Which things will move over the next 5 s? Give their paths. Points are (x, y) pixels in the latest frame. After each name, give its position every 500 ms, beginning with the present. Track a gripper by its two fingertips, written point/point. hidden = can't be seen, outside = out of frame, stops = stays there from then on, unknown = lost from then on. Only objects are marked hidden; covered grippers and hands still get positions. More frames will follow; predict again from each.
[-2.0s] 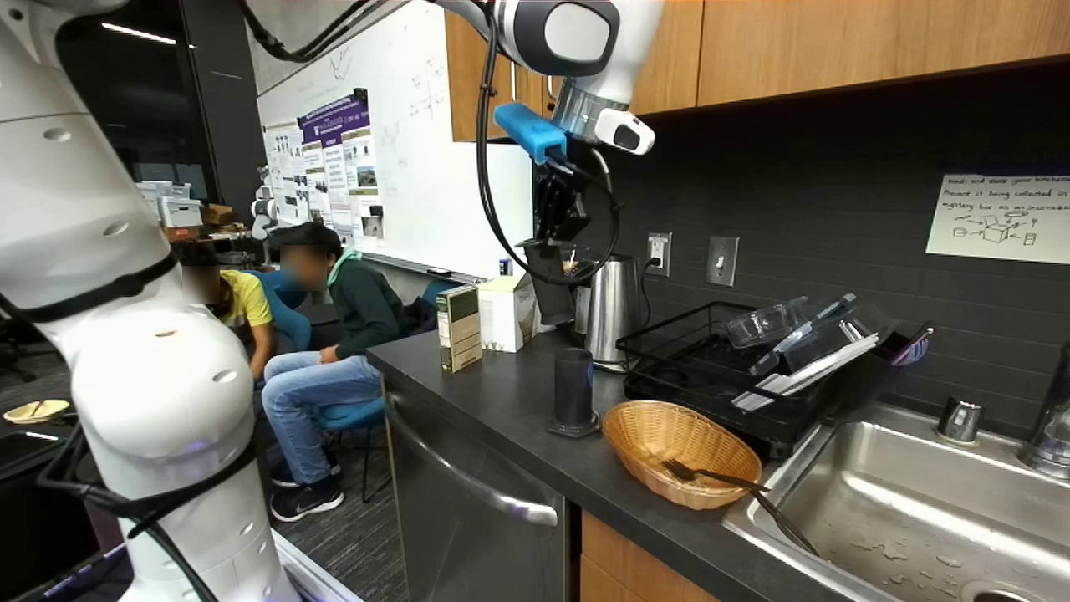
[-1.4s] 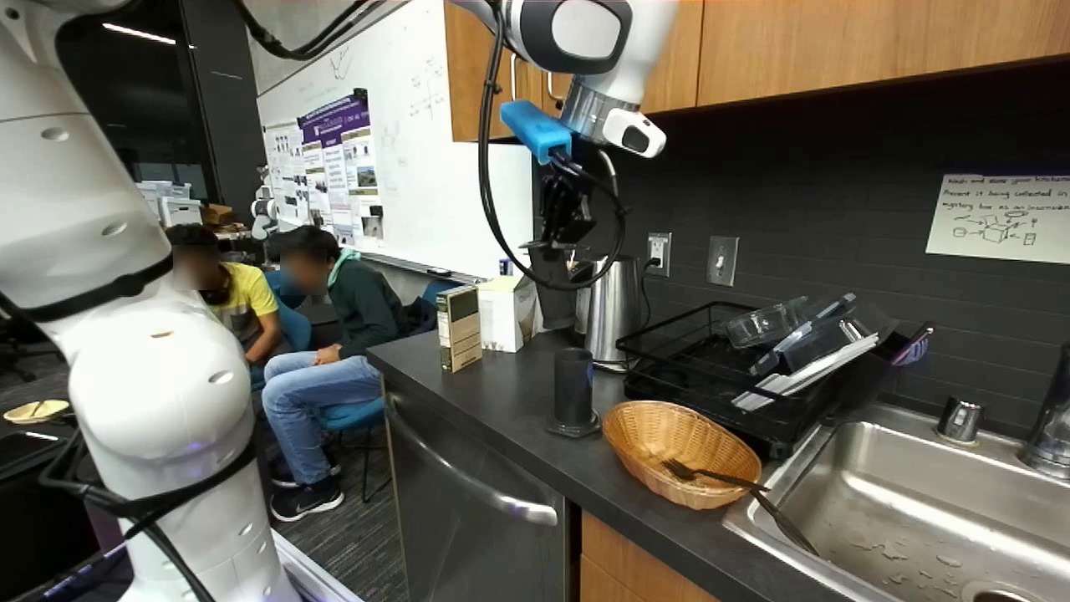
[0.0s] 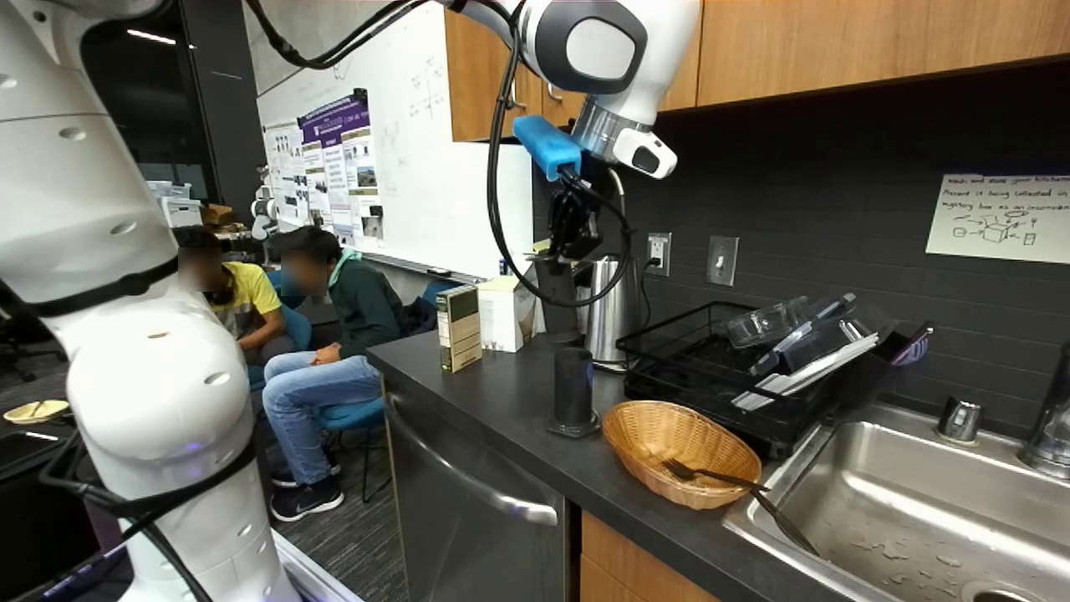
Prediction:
dark grey coffee press plunger: (557, 298) (561, 300) (566, 302) (568, 306) stops
gripper: (555, 274)/(551, 267) (559, 275)/(554, 268) (566, 276)/(561, 268) (567, 280)/(562, 273) (567, 284)/(563, 276) stops

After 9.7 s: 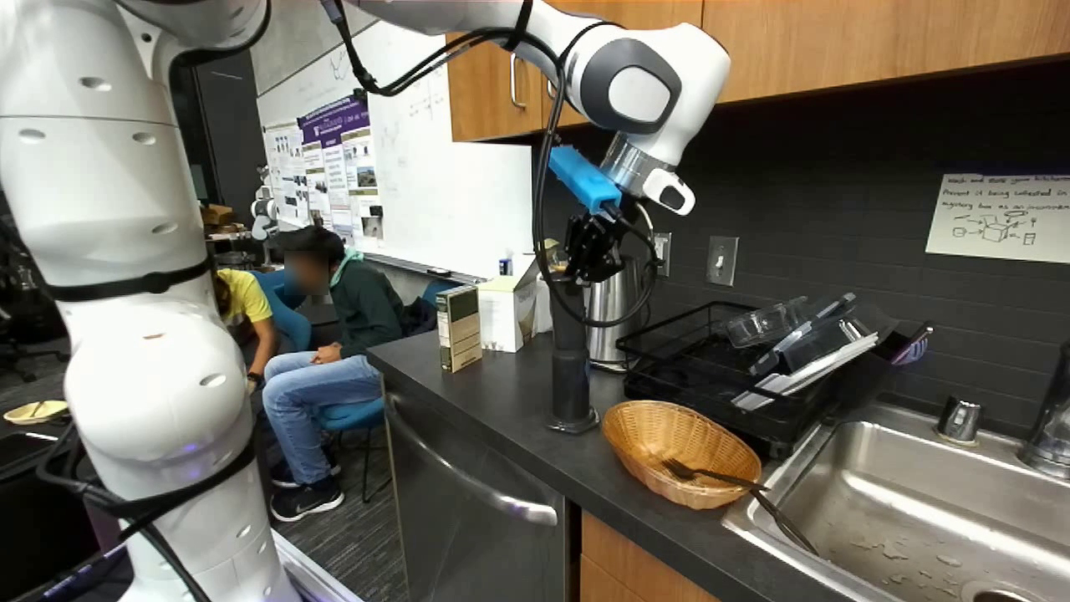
gripper: (570, 294)/(565, 287) (570, 295)/(565, 287) (570, 295)/(565, 287) (571, 295)/(565, 287) (571, 295)/(566, 288) (572, 295)/(566, 288) (572, 295)/(566, 287) (572, 295)/(566, 287) (571, 317)/(556, 297) stops

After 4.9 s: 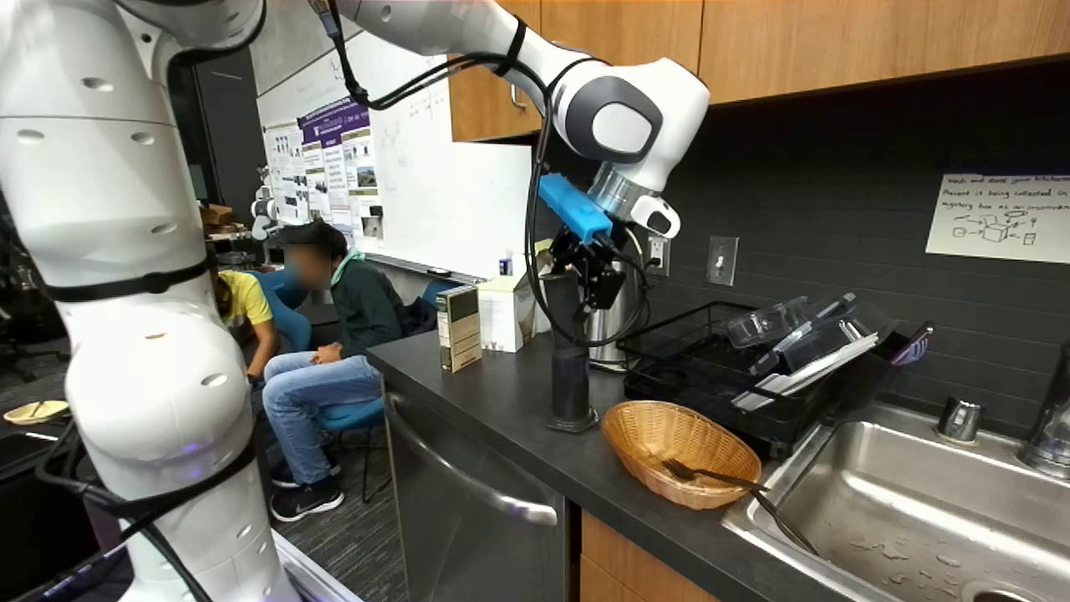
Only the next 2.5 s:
gripper: (576, 321)/(551, 287) (577, 310)/(550, 277) (577, 298)/(549, 266) (575, 288)/(546, 257) (576, 275)/(544, 246) (571, 254)/(536, 229)

